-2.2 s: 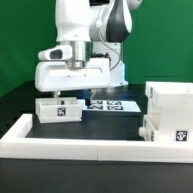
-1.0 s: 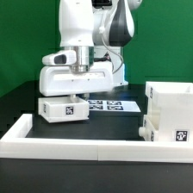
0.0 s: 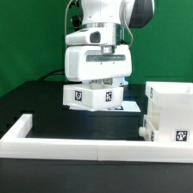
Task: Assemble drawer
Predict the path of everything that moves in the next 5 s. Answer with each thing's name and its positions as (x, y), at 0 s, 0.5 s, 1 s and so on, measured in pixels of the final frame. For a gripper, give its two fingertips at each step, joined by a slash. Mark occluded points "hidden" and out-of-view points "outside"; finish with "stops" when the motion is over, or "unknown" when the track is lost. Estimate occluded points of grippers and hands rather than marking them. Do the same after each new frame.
white drawer tray with knob: (93, 97) (103, 100) (105, 103) (111, 105) (117, 108) (124, 109) (128, 110) (130, 111) (133, 111) (135, 112) (137, 112)
gripper: (101, 98)/(102, 98) (100, 101)/(101, 100) (101, 103)/(101, 103) (106, 105)/(106, 105) (111, 106)/(111, 106) (114, 108)/(114, 107) (118, 109)/(117, 108) (120, 109)/(120, 109) (121, 109)/(121, 109) stops

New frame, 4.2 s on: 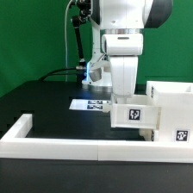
white drawer tray with knob: (134, 111) (136, 112) (138, 112) (141, 112) (145, 113) (145, 113) (145, 113) (145, 113) (145, 113) (146, 113) (152, 113)
gripper: (121, 109)/(121, 109) (120, 110)/(120, 109) (122, 110)/(122, 110) (127, 111)/(127, 110) (130, 111)/(129, 110) (133, 112)/(129, 105) (132, 95)/(127, 90) (115, 99)/(111, 93) (107, 107)/(103, 100) (107, 117)/(103, 107) (125, 117)/(121, 107)

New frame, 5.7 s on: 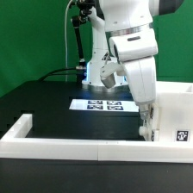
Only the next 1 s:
gripper: (145, 117)/(139, 106) (140, 118)/(135, 106) (140, 115)/(133, 105)

